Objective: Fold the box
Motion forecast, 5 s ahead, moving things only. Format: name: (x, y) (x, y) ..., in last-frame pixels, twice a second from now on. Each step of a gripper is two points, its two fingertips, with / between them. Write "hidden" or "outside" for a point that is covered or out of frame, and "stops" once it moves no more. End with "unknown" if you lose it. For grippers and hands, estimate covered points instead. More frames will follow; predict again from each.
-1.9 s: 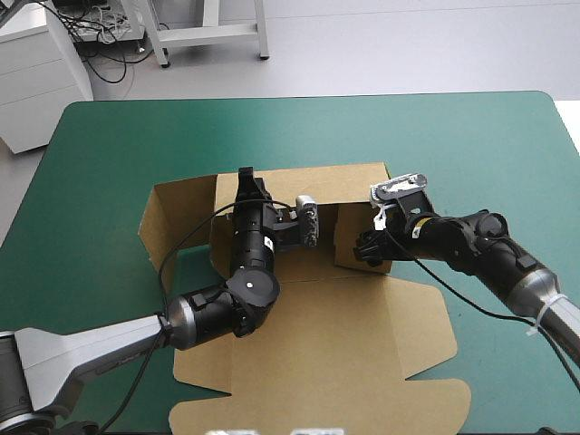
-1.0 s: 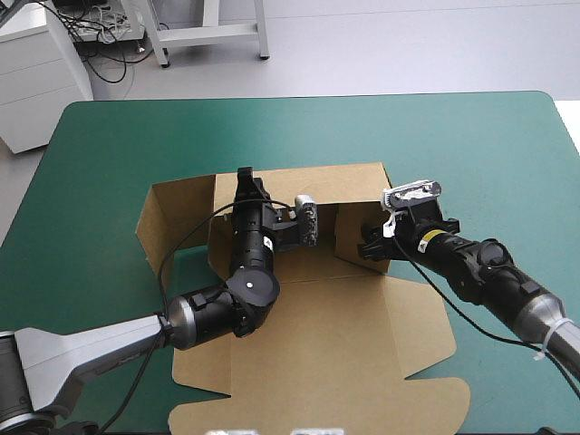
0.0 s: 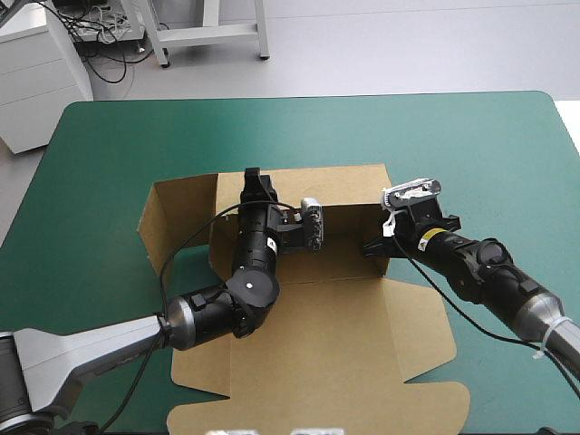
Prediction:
brown cardboard box: (305, 304) (305, 304) (320, 291) (319, 288) (317, 285) (316, 285) (316, 285) (317, 286) (319, 297) (323, 305) (330, 299)
left gripper: (254, 188)/(254, 199) (264, 160)/(261, 205) (274, 168)/(271, 222) (267, 194)/(264, 233) (259, 221)/(257, 242) (233, 222)/(225, 228) (151, 169)/(149, 180) (129, 188)/(130, 203) (130, 189)/(130, 204) stops
right gripper: (378, 227)/(387, 225) (378, 227)/(387, 225) (381, 203)/(390, 200) (380, 197)/(389, 195) (379, 192)/(388, 190) (379, 191)/(388, 188) (379, 191)/(388, 189) (380, 193)/(389, 191) (388, 201)/(398, 199) (394, 203)/(402, 202) (388, 194)/(396, 193)

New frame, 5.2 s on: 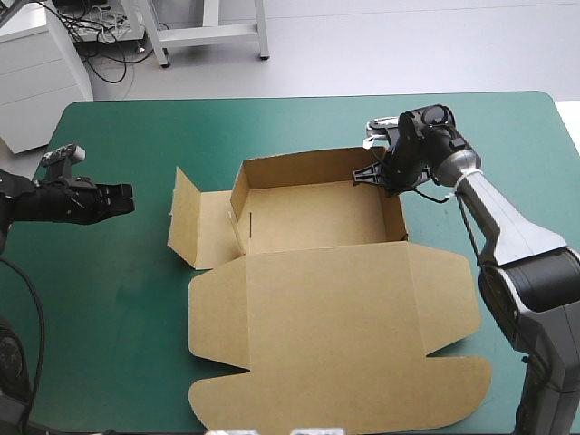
brown cardboard box: (331, 295) (326, 294) (326, 294) (326, 294) (326, 294) (325, 294) (332, 280) (328, 253) (298, 232) (315, 236) (329, 240)
left gripper: (132, 190)/(134, 206) (132, 190)/(134, 206) (132, 192)/(134, 207) (132, 193)/(133, 208) (132, 192)/(134, 207) (132, 191)/(134, 206) (131, 192)/(132, 207) (136, 193)/(136, 207) (149, 191)/(149, 204) (194, 177)/(194, 188) (224, 173)/(224, 182)
right gripper: (387, 193)/(395, 192) (381, 198)/(407, 196) (379, 202)/(411, 202) (378, 206)/(416, 208) (379, 210)/(413, 212) (387, 215)/(408, 216) (404, 197)/(413, 195) (410, 166)/(419, 164) (399, 152)/(409, 150) (397, 150)/(406, 148) (405, 149)/(414, 147)

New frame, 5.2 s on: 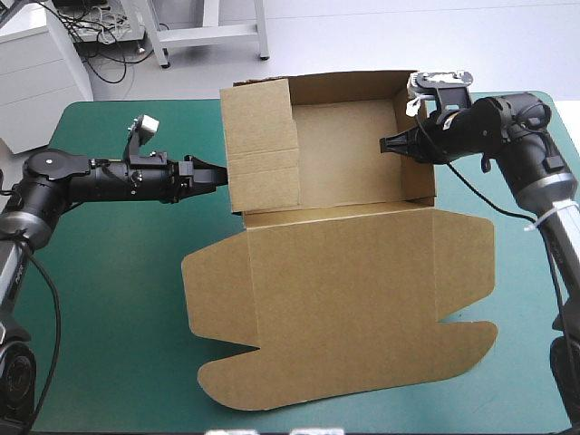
brown cardboard box: (333, 241) (333, 241) (332, 243) (324, 249) (318, 256) (313, 255) (311, 249) (314, 255) (314, 279) (314, 295) (310, 296)
left gripper: (232, 172)/(232, 180) (229, 155)/(229, 164) (243, 158)/(243, 167) (242, 164)/(240, 173) (241, 171)/(236, 180) (242, 177)/(232, 185) (228, 176)/(217, 182) (217, 180)/(207, 184) (233, 194)/(225, 197) (243, 209)/(236, 209) (245, 210)/(232, 210)
right gripper: (409, 149)/(418, 147) (408, 150)/(417, 148) (405, 150)/(414, 148) (394, 158)/(403, 156) (384, 165)/(393, 163) (379, 165)/(388, 164) (378, 163)/(387, 161) (382, 167)/(391, 165) (384, 189)/(392, 189) (383, 209)/(391, 209) (377, 213)/(395, 213)

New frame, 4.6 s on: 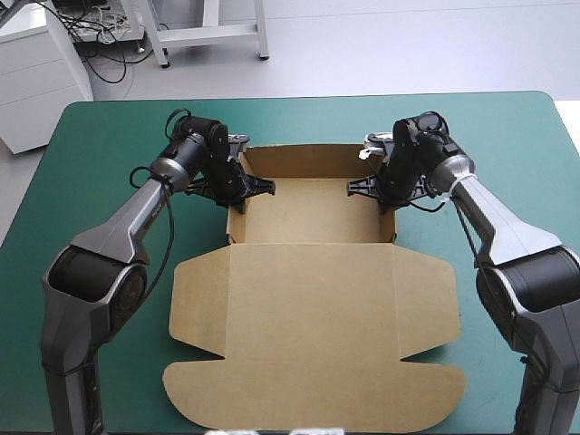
brown cardboard box: (314, 296) (309, 296) (305, 295) (304, 295) (304, 295) (304, 295) (304, 295) (302, 296) (340, 285) (462, 252) (507, 250)
left gripper: (244, 211)/(237, 211) (245, 209)/(231, 209) (251, 198)/(221, 196) (245, 162)/(209, 160) (200, 119)/(162, 120) (118, 137)/(58, 139) (104, 271)/(47, 276) (100, 323)/(39, 328) (97, 328)/(36, 333) stops
right gripper: (382, 211)/(391, 211) (375, 214)/(396, 213) (367, 214)/(404, 213) (363, 174)/(405, 174) (373, 154)/(416, 154) (375, 183)/(419, 184) (365, 200)/(406, 202) (370, 211)/(388, 211) (399, 190)/(409, 190) outside outside

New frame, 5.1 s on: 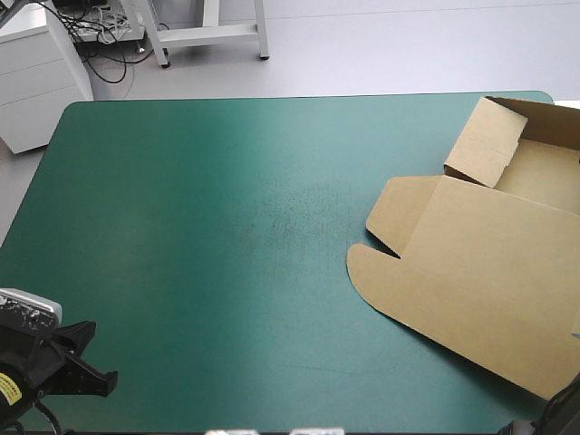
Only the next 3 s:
left gripper: (94, 325)/(33, 332) (92, 324)/(30, 331) (85, 327)/(21, 335) (79, 330)/(11, 339) (79, 348)/(5, 362) (91, 352)/(13, 367) (99, 349)/(20, 361)
right gripper: outside outside outside (507, 281)/(572, 275) (506, 307)/(573, 302) (503, 337)/(577, 338) (513, 338)/(578, 340)

